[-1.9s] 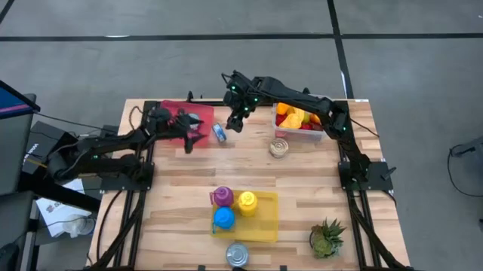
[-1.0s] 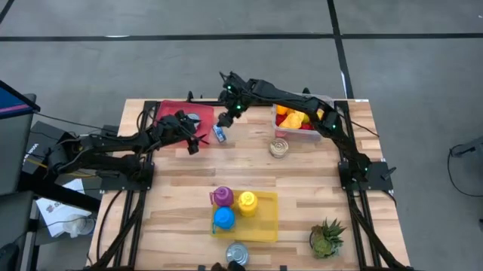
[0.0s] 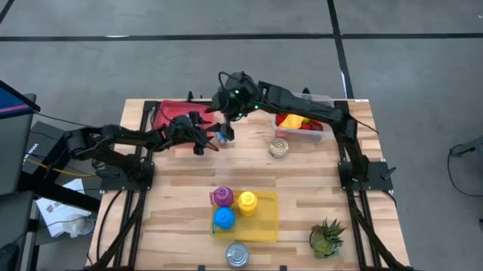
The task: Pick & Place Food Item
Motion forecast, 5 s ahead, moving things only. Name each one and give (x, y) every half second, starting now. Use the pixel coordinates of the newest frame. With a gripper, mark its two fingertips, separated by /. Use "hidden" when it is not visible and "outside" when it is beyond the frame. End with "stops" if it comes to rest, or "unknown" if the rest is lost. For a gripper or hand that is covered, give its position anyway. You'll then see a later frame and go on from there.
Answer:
blue can with silver lid: (220, 135) hidden (219, 133) (219, 133) (220, 133) (221, 133) (222, 125) hidden hidden (196, 127) (197, 133)
robot's left gripper: (212, 123)/(213, 136) (211, 124)/(211, 137) (212, 123)/(211, 136) (218, 124)/(213, 136) (221, 122)/(216, 133) (224, 128)/(219, 136) (220, 127)/(219, 133) (191, 105)/(194, 111) (183, 115)/(186, 120) (190, 110)/(199, 123) (201, 111)/(208, 121)
robot's right gripper: (207, 130)/(208, 114) (195, 126)/(190, 100) (234, 118)/(229, 99) (265, 141)/(259, 123) (273, 153)/(266, 136) (273, 157)/(265, 141) (273, 162)/(264, 146) (272, 162)/(265, 145) (271, 160)/(264, 144) (268, 156)/(263, 140) (267, 157)/(267, 144)

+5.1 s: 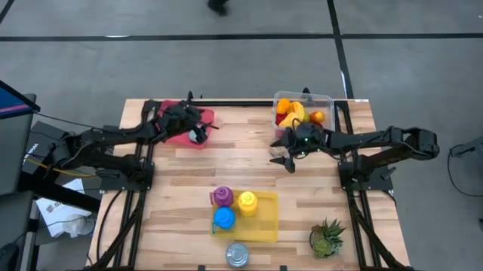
blue can with gold lid: (278, 148) (278, 148) (276, 148) (263, 160) (233, 161) (229, 162) (235, 160) (239, 158) (240, 154) (220, 126) (208, 121)
yellow squeeze bottle: (248, 203) (248, 203) (248, 203) (247, 207) (245, 222) (248, 220) stops
robot's left gripper: (205, 111)/(211, 121) (207, 114)/(213, 123) (207, 114)/(213, 123) (208, 112)/(213, 121) (209, 114)/(214, 123) (212, 131)/(215, 139) (213, 135)/(216, 146) (211, 133)/(214, 143) (204, 120)/(208, 130) (195, 116)/(200, 124) (189, 112)/(193, 118)
robot's right gripper: (269, 160)/(270, 146) (278, 166)/(280, 151) (276, 160)/(276, 151) (269, 165)/(269, 165) (271, 163)/(271, 163) (265, 159)/(265, 158) (253, 169)/(251, 153) (245, 166)/(241, 149) (241, 160)/(240, 151) (224, 129)/(223, 120) (202, 121)/(202, 113)

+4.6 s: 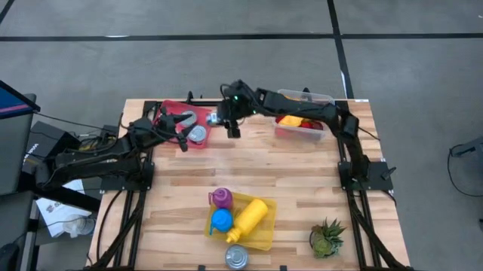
blue can with gold lid: (215, 119) (206, 121) (198, 124) (189, 126) stops
robot's right gripper: (218, 124)/(217, 115) (203, 124)/(203, 116) (200, 128)/(200, 120) (198, 129)/(199, 113) (213, 150)/(211, 135) (187, 186)/(180, 166) (217, 195)/(216, 177) (263, 221)/(261, 204) (264, 231)/(259, 209) (260, 227)/(251, 207) (258, 227)/(249, 207)

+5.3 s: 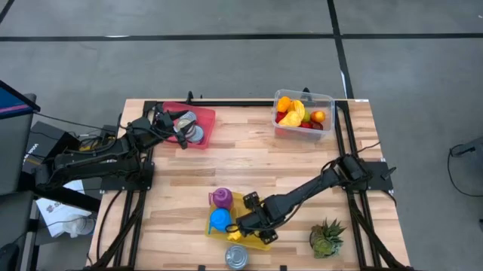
yellow squeeze bottle: (250, 219) (251, 221) (252, 224) (252, 227) (246, 236) (239, 244) (245, 250) (251, 224) (256, 210) (260, 208) (262, 207)
robot's left gripper: (189, 111)/(196, 120) (189, 111)/(196, 120) (189, 111)/(196, 120) (189, 111)/(196, 120) (189, 111)/(196, 120) (189, 112)/(196, 120) (190, 112)/(196, 120) (191, 113)/(197, 122) (191, 113)/(197, 122) (196, 118)/(200, 128) (217, 153)/(215, 169)
robot's right gripper: (259, 228)/(250, 209) (259, 223)/(254, 210) (261, 223)/(260, 216) (260, 223)/(258, 217) (252, 236)/(251, 228) (241, 243)/(242, 235) (240, 256)/(240, 248) (250, 226)/(250, 219) (255, 214)/(255, 208) (261, 211)/(261, 205) (261, 209)/(261, 203)

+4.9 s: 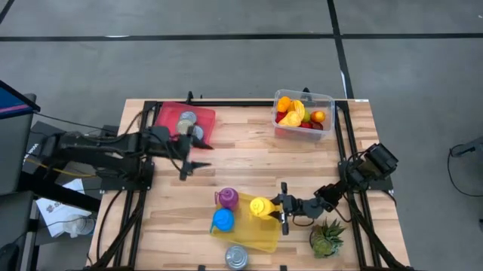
robot's left gripper: (213, 148)/(211, 162) (235, 169)/(229, 186) (249, 183)/(242, 199) (253, 190)/(246, 205) (257, 190)/(249, 206) (259, 191)/(252, 206) (259, 193)/(254, 204) (254, 193)/(249, 204) (253, 193)/(248, 204) (252, 193)/(247, 204) (258, 200)/(253, 210)
robot's right gripper: (261, 210)/(261, 204) (260, 208)/(260, 202) (259, 206)/(259, 200) (259, 204)/(259, 199) (258, 202)/(259, 196) (258, 201)/(258, 196) (258, 202)/(258, 196) (257, 207)/(259, 192) (262, 216)/(262, 198) (283, 219)/(286, 199) (284, 218)/(287, 199)

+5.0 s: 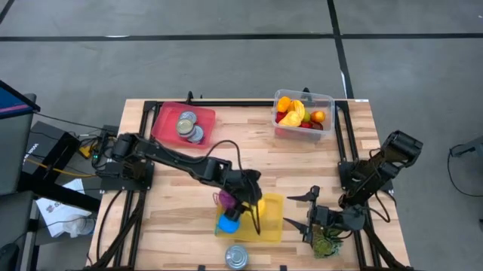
robot's left gripper: (258, 200)/(253, 210) (258, 199)/(252, 211) (257, 199)/(249, 212) (254, 196)/(246, 209) (243, 167)/(237, 183) (186, 143)/(184, 157) (187, 147)/(187, 158) (190, 148)/(190, 160) stops
robot's right gripper: (284, 218)/(287, 199) (284, 218)/(287, 199) (284, 218)/(287, 199) (283, 218)/(287, 199) (281, 216)/(284, 197) (281, 218)/(284, 198) (298, 198)/(296, 180) (304, 172)/(306, 157) (323, 195)/(317, 176) (326, 197)/(319, 178) (305, 169)/(304, 152)

